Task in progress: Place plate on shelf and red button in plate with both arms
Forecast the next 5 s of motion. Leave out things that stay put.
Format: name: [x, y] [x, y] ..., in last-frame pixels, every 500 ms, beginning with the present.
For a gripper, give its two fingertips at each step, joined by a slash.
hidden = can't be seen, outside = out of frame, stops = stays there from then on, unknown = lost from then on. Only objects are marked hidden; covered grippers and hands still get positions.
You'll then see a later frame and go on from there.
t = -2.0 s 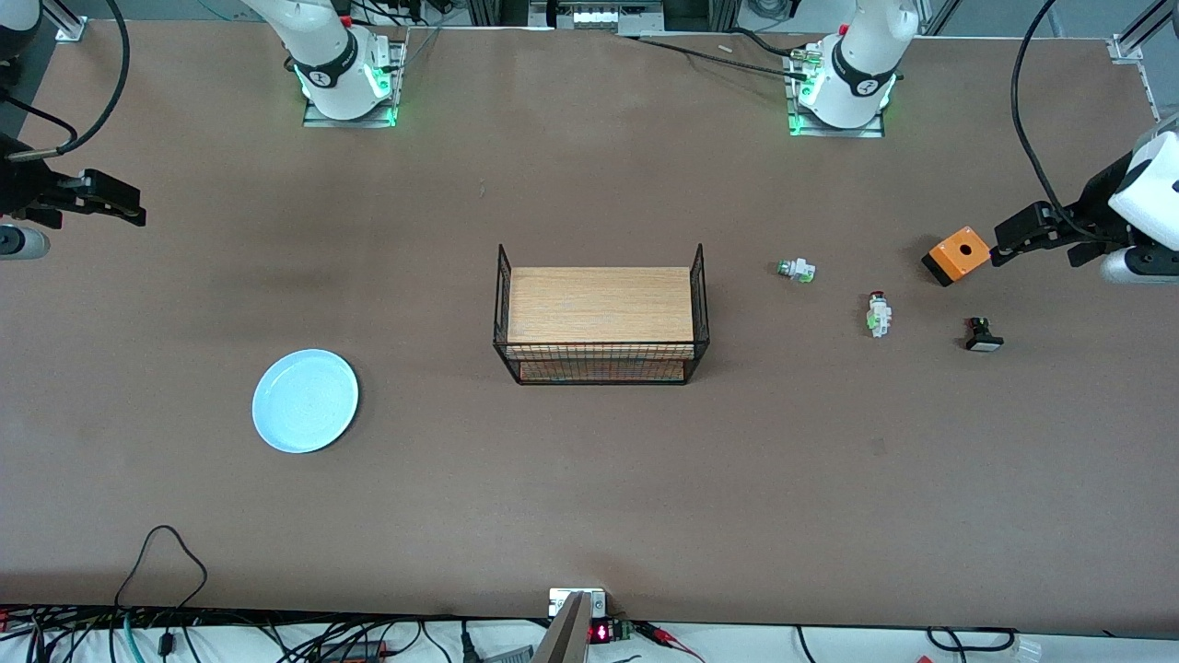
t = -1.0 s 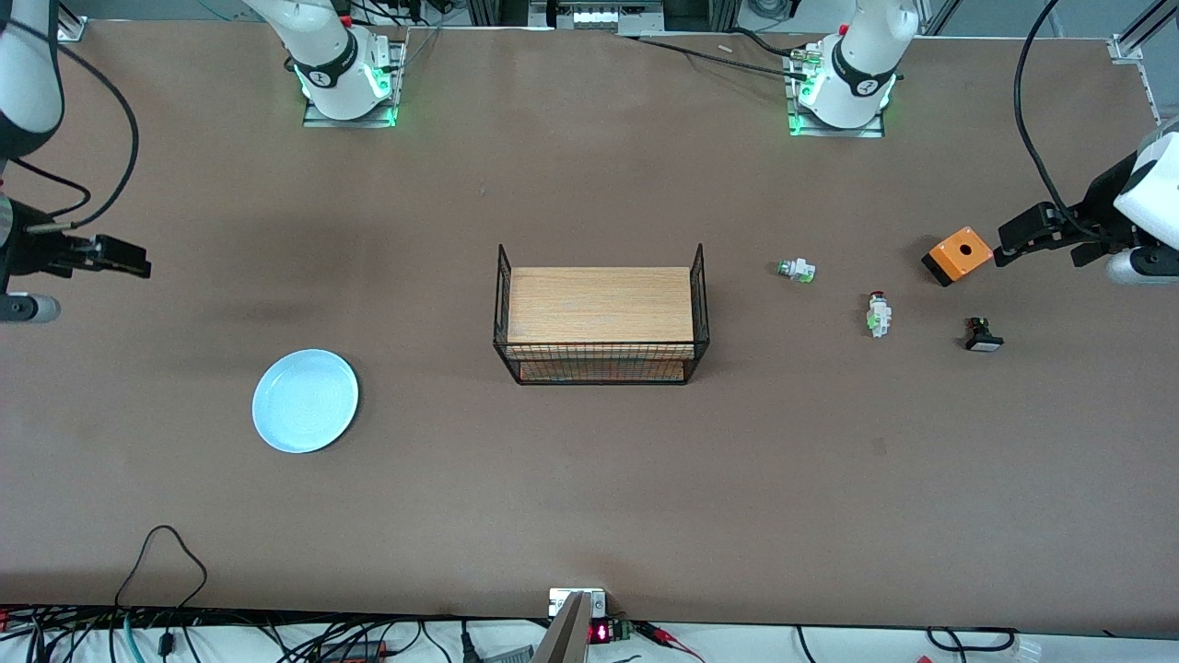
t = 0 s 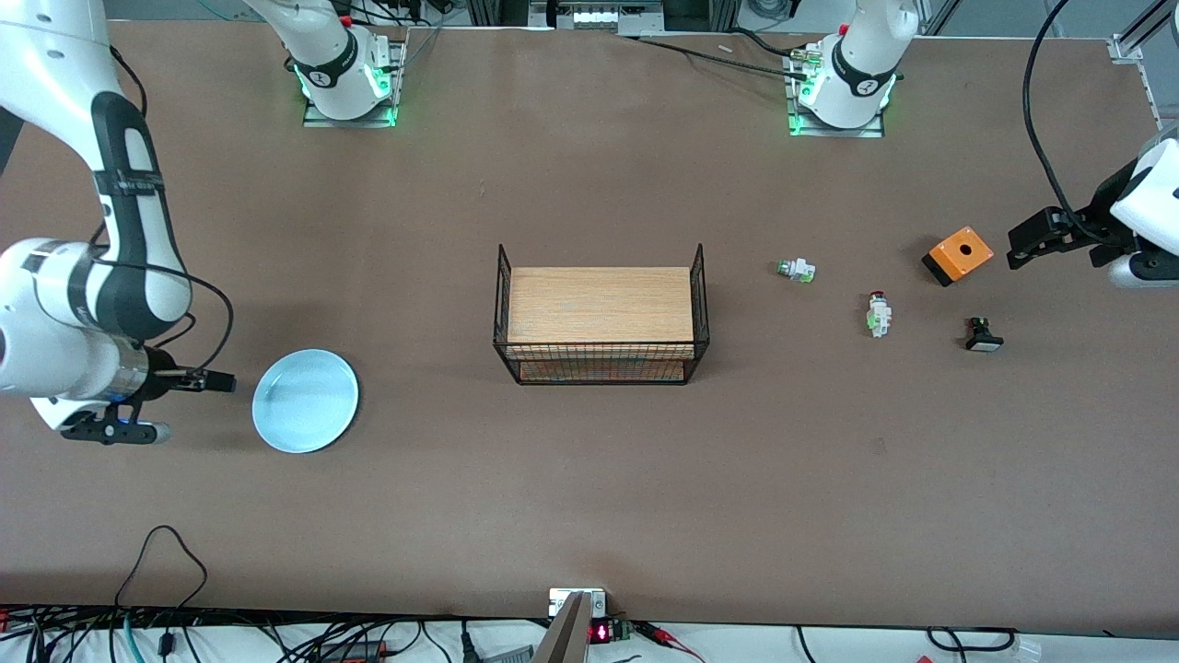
light blue plate: [306, 400] [306, 400] [306, 400] [306, 400] [301, 378] [274, 343] [255, 305] [302, 271] [409, 255] [475, 252] [537, 256]
robot's left gripper: [1013, 263]/[1089, 261] [1006, 262]/[1081, 261] [1005, 270]/[1079, 269] [997, 269]/[1072, 270] [999, 270]/[1073, 270] [966, 287]/[1033, 286] [940, 323]/[995, 318] [887, 334]/[937, 331] [859, 314]/[906, 313] [853, 315]/[898, 313] [856, 316]/[893, 315]
robot's right gripper: [177, 381]/[230, 386] [219, 412]/[267, 415] [240, 412]/[268, 414] [258, 396]/[261, 397] [245, 371]/[246, 371] [217, 337]/[218, 337] [193, 296]/[194, 296] [230, 248]/[232, 249] [350, 224]/[351, 224] [425, 210]/[427, 210] [501, 207]/[502, 208]

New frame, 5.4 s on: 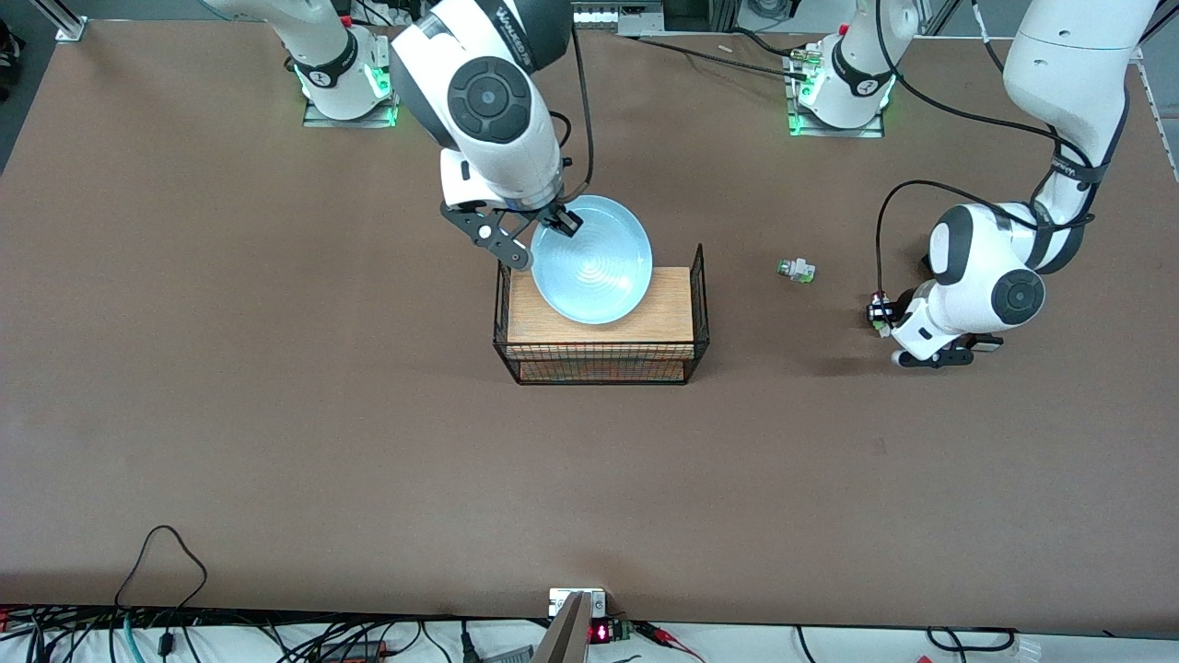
light blue plate: [591, 260] [609, 285] [615, 294] stops
red button with white body: [881, 315] [904, 313] [929, 308] [937, 304] [938, 289] [893, 256] [834, 232] hidden hidden hidden hidden
robot's left gripper: [870, 317]/[887, 316] [890, 314]/[908, 313] [915, 305]/[936, 305] [921, 302]/[944, 302] [922, 287]/[945, 289] [880, 256]/[904, 261] [817, 235]/[840, 241] [723, 227]/[745, 232] [652, 253]/[673, 256] [619, 280]/[639, 282] [615, 292]/[635, 294]
robot's right gripper: [544, 218]/[545, 219] [568, 246]/[569, 247] [571, 260]/[572, 260] [565, 266]/[566, 267] [557, 271]/[567, 279] [539, 271]/[580, 303] [501, 255]/[555, 288] [323, 277]/[392, 292] [142, 309]/[217, 313] [92, 320]/[167, 313] [110, 303]/[178, 296]

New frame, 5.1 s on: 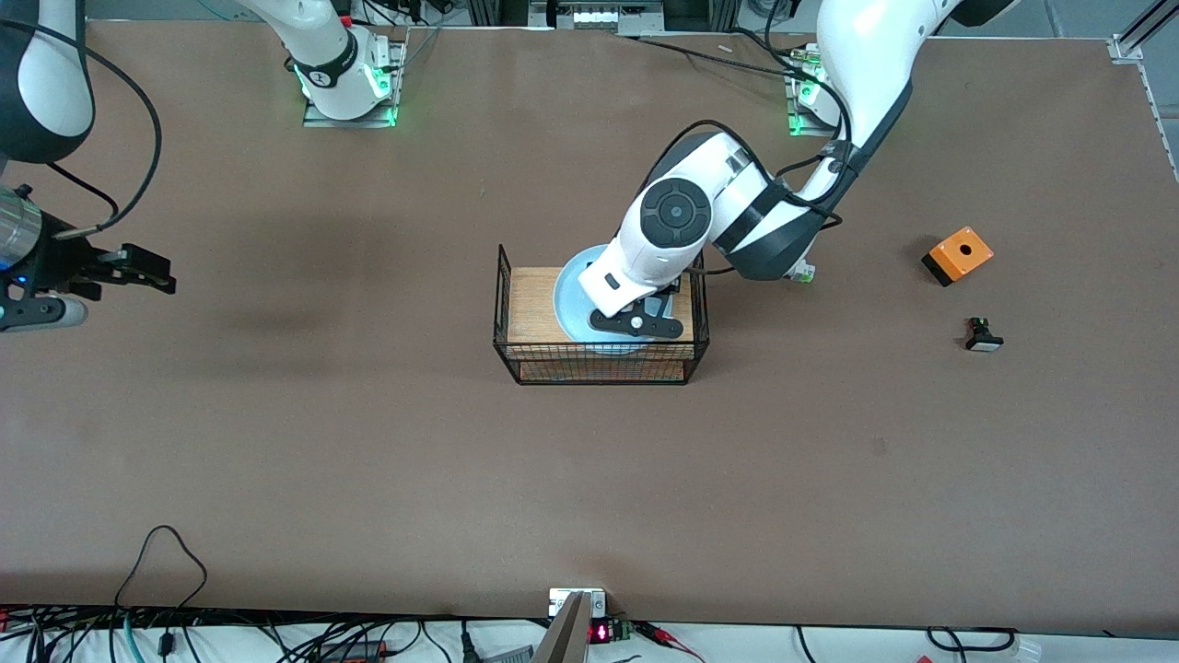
robot's left gripper: [612, 293]/[632, 295] [597, 298]/[642, 303] [641, 294]/[704, 296] [802, 291]/[873, 278] [881, 293]/[955, 281] [926, 302]/[997, 298] [949, 303]/[1019, 305] [984, 302]/[1054, 300] [984, 297]/[1055, 297] [1005, 289]/[1078, 288] [1017, 266]/[1089, 265]
robot's right gripper: [99, 293]/[167, 287] [62, 265]/[132, 261] [81, 283]/[154, 275] [105, 281]/[174, 276] [101, 252]/[169, 239] [78, 251]/[149, 239] [63, 249]/[138, 236] [65, 240]/[139, 228] stops

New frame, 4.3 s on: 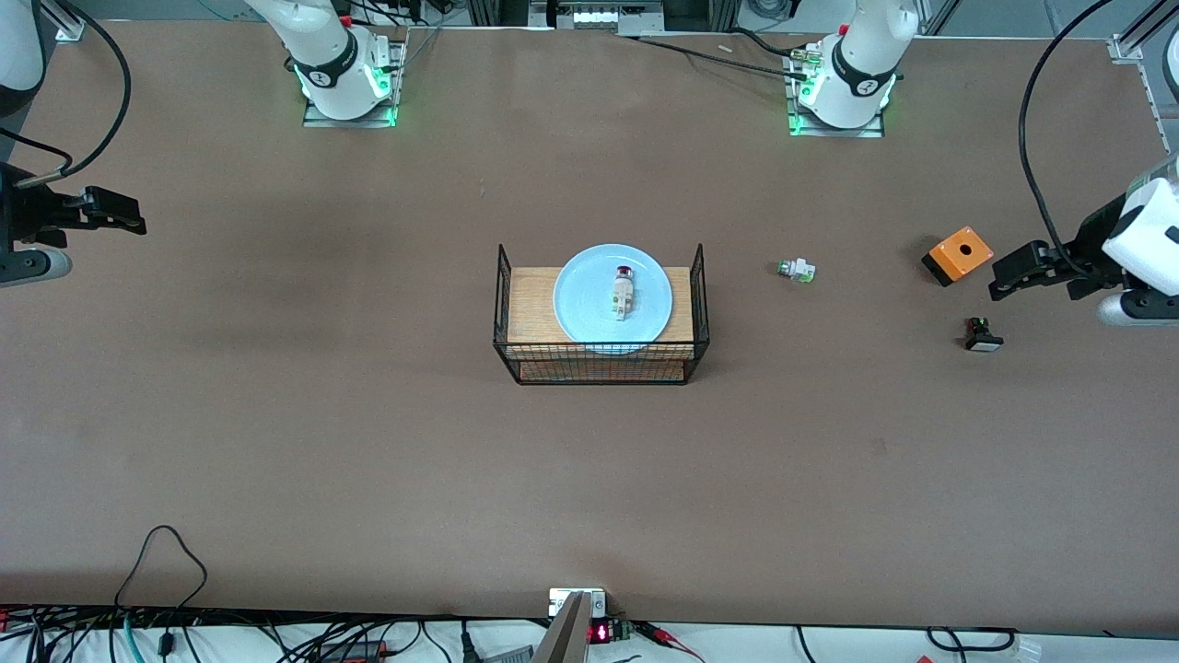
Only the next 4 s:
robot's left gripper: [995, 294]/[1067, 293] [1018, 272]/[1092, 271] [1018, 265]/[1089, 264] [1056, 266]/[1127, 261] [1029, 267]/[1104, 269] stops

